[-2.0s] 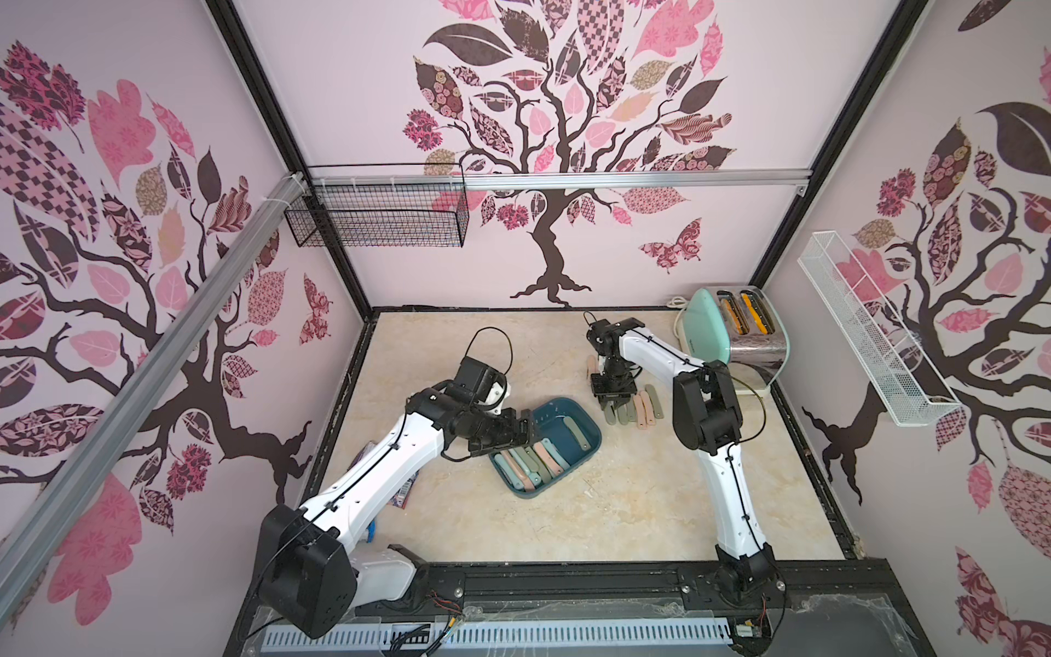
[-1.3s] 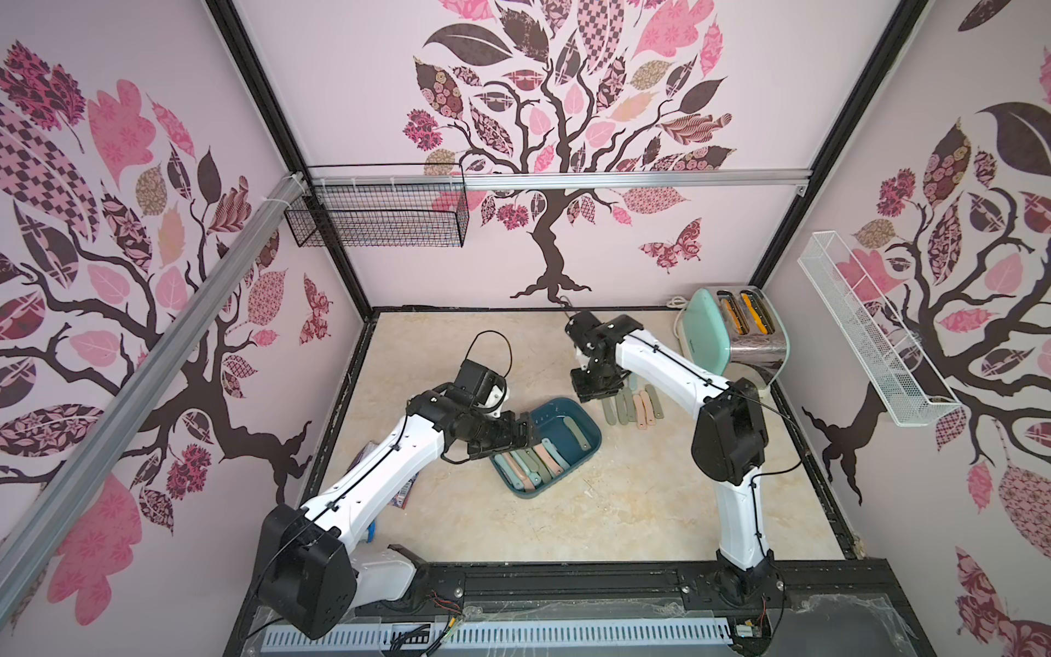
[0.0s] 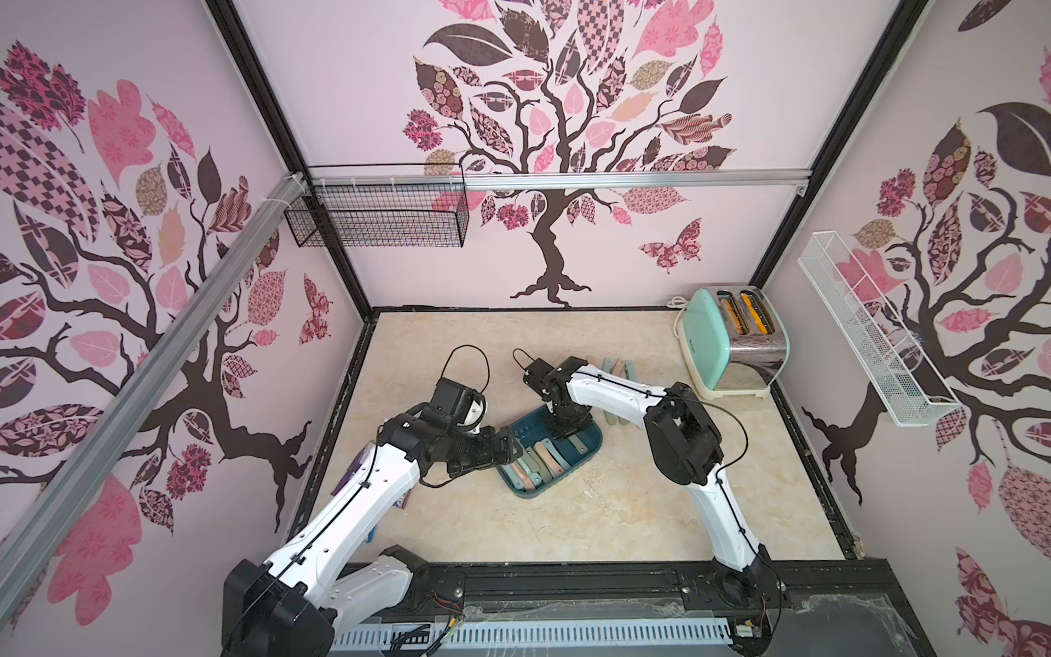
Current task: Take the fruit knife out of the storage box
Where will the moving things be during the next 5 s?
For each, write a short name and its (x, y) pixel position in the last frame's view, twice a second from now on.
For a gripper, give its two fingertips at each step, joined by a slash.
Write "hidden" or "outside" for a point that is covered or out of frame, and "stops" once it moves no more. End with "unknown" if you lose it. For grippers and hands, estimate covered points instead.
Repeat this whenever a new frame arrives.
sage green fruit knife: (575, 439) (571, 439) (578, 415) (585, 391) (593, 404) stops
robot's left gripper: (482, 463)/(521, 453) (483, 462)/(522, 451) (488, 460)/(526, 449) (512, 439)/(548, 428) (532, 437)/(568, 428) (530, 440)/(566, 431) (528, 437)/(564, 430) (494, 445)/(531, 435) (477, 469)/(515, 458) stops
robot's right gripper: (561, 440)/(573, 434) (564, 437)/(570, 435) (563, 423)/(569, 421) (578, 386)/(584, 385) (587, 400)/(592, 399) (593, 405)/(600, 405) (594, 395)/(607, 394) (562, 412)/(575, 409) (555, 448)/(566, 443) (552, 448)/(564, 442) (557, 435)/(568, 429)

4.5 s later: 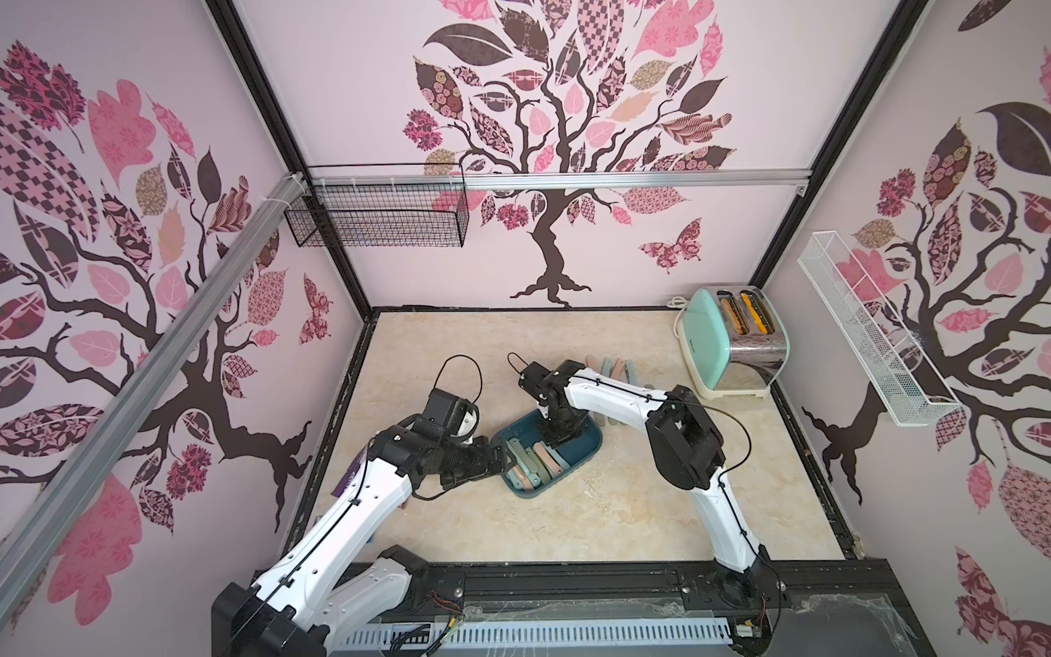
mint fruit knife: (555, 453) (555, 453) (555, 455) (557, 455) (559, 453) (562, 452) (563, 448) (558, 441) (547, 437) (547, 434) (547, 404)
robot's left gripper: (476, 474)/(515, 462) (478, 475)/(517, 463) (480, 475)/(518, 464) (480, 475)/(519, 465) (482, 473)/(520, 463) (484, 470)/(522, 459) (484, 470)/(522, 460) (484, 471)/(522, 461) (486, 469)/(523, 458) (490, 458)/(528, 447) (496, 447)/(533, 436)
robot's right gripper: (552, 448)/(564, 442) (557, 435)/(568, 429) (546, 453)/(557, 448) (546, 454)/(558, 449) (553, 451)/(560, 447) (561, 452)/(570, 447) (563, 452)/(577, 445) (557, 449)/(565, 445) (544, 446)/(551, 442) (544, 439)/(551, 436) (544, 409)/(552, 407)

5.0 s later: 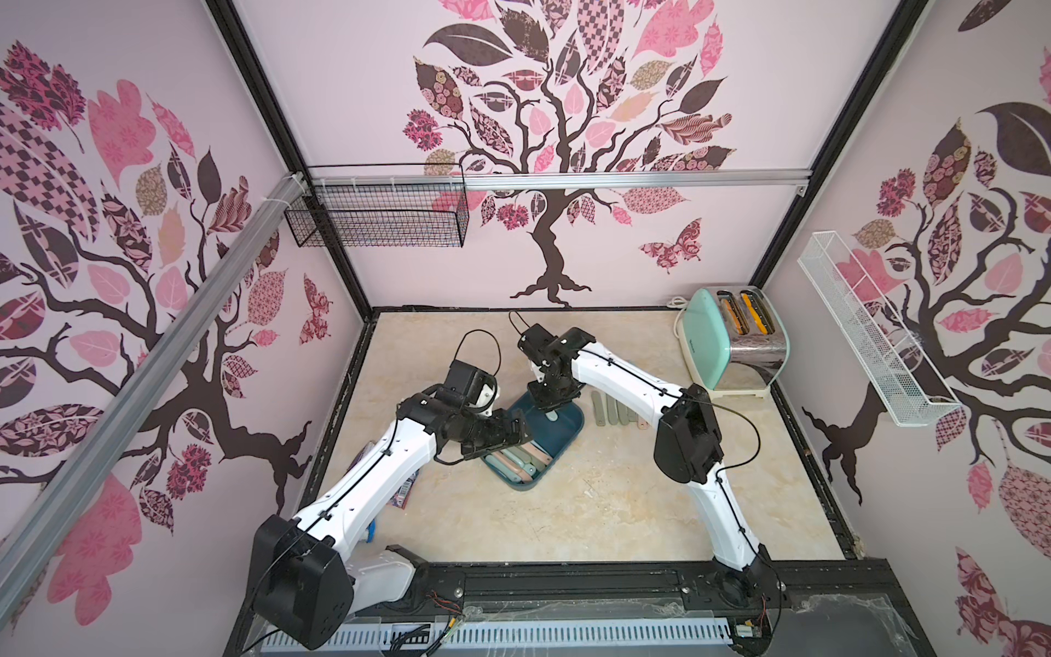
mint fruit knife: (547, 404) (588, 383) (588, 402) stops
pink fruit knife: (535, 450) (535, 450) (535, 450) (535, 450) (535, 450) (535, 450) (535, 450) (535, 450) (535, 448) (541, 432) (570, 387)
robot's left gripper: (496, 447)/(533, 436) (511, 437)/(547, 426) (511, 438)/(547, 427) (508, 443)/(544, 433) (507, 445)/(543, 435) (493, 446)/(531, 436) (463, 471)/(503, 459) (456, 482)/(497, 469) (457, 483)/(498, 470) (469, 472)/(509, 460) (489, 444)/(527, 433)
robot's right gripper: (544, 409)/(552, 407) (583, 387)/(590, 387) (586, 406)/(593, 405) (587, 409)/(595, 408) (586, 408)/(598, 407) (571, 397)/(583, 395) (525, 440)/(537, 433) (527, 452)/(539, 444) (529, 447)/(536, 443) (533, 433)/(540, 429) (563, 380)/(570, 379)

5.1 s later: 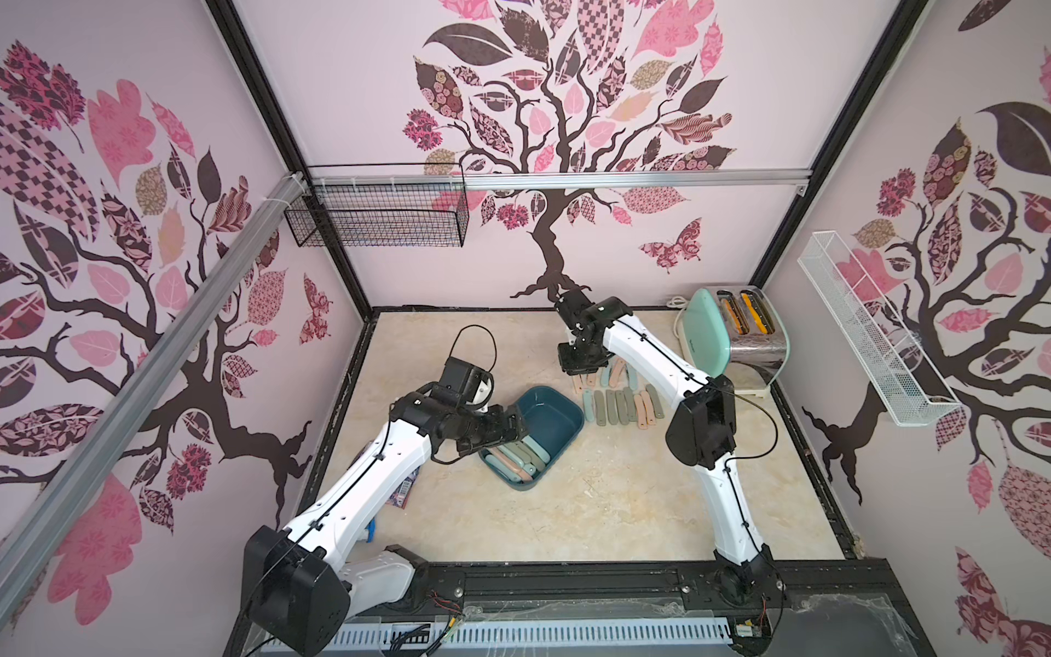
pink fruit knife: (576, 376) (576, 394) (578, 397) (585, 404) stops
mint fruit knife: (534, 448) (534, 448) (534, 448) (534, 448) (534, 448) (534, 448) (534, 448) (535, 448) (538, 448) (545, 439) (560, 429)
robot's left gripper: (491, 442)/(529, 431) (490, 443)/(528, 432) (489, 445)/(527, 435) (489, 449)/(527, 439) (490, 448)/(528, 438) (487, 447)/(526, 438) (468, 466)/(508, 455) (459, 480)/(499, 467) (460, 481)/(501, 468) (468, 469)/(508, 458) (483, 447)/(522, 436)
robot's right gripper: (569, 373)/(576, 373) (569, 390)/(576, 390) (570, 401)/(577, 400) (580, 404)/(587, 404) (581, 401)/(593, 399) (573, 383)/(584, 382) (531, 429)/(542, 424) (529, 444)/(540, 438) (530, 444)/(542, 436) (536, 438)/(542, 434) (555, 402)/(561, 400)

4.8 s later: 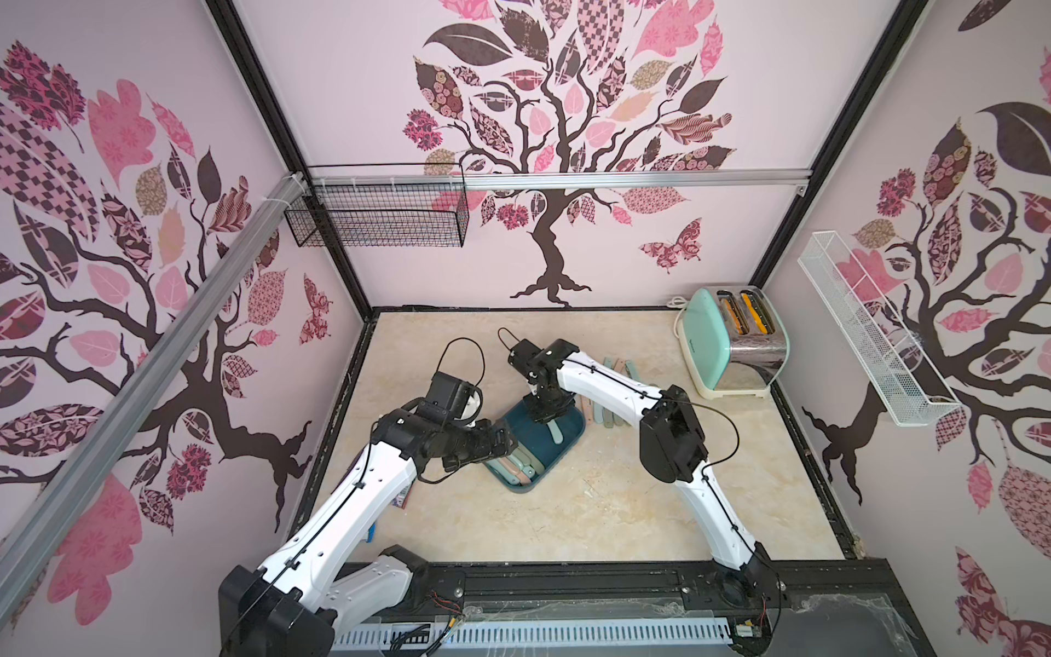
mint fruit knife: (552, 427) (572, 433) (592, 438) stops
olive green fruit knife: (527, 457) (527, 457) (527, 457) (527, 457) (527, 457) (527, 457) (527, 457) (529, 455) (532, 453) (535, 451) (550, 422)
robot's left gripper: (477, 455)/(516, 444) (497, 439)/(535, 429) (521, 438)/(559, 432) (516, 444)/(554, 439) (512, 445)/(551, 440) (491, 441)/(530, 433) (462, 470)/(503, 460) (453, 485)/(495, 473) (453, 486)/(496, 475) (460, 478)/(502, 468) (479, 457)/(519, 447)
robot's right gripper: (545, 420)/(551, 417) (580, 388)/(587, 387) (608, 433)/(615, 433) (592, 436)/(599, 437) (590, 429)/(604, 430) (577, 400)/(589, 399) (523, 446)/(535, 441) (514, 451)/(525, 447) (515, 448)/(520, 446) (518, 439)/(524, 437) (541, 420)/(547, 418)

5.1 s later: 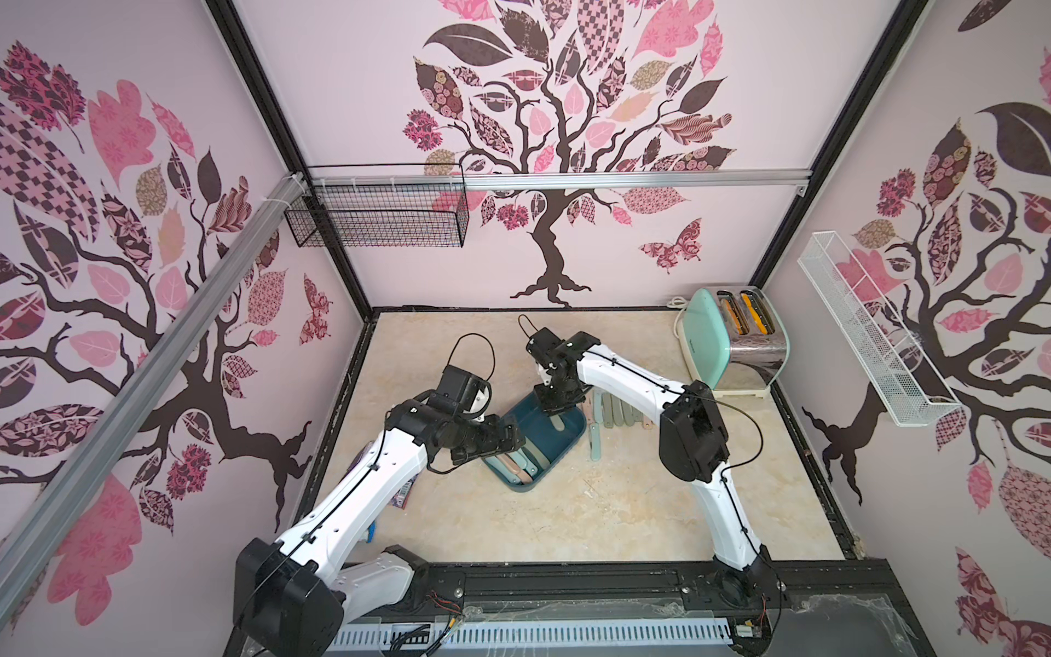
olive green fruit knife: (553, 416) (601, 422) (609, 441) stops
robot's left gripper: (485, 450)/(524, 441) (528, 436)/(566, 432) (531, 437)/(569, 433) (529, 439)/(567, 436) (518, 434)/(557, 431) (486, 445)/(526, 438) (479, 452)/(519, 444) (470, 456)/(512, 448) (464, 465)/(506, 457) stops
robot's right gripper: (548, 414)/(554, 413) (595, 422)/(601, 421) (608, 441)/(614, 442) (604, 442)/(612, 442) (599, 409)/(610, 410) (571, 418)/(581, 417) (573, 425)/(581, 424) (534, 438)/(548, 432) (536, 455)/(549, 447) (536, 448)/(547, 442) (530, 448)/(542, 441)

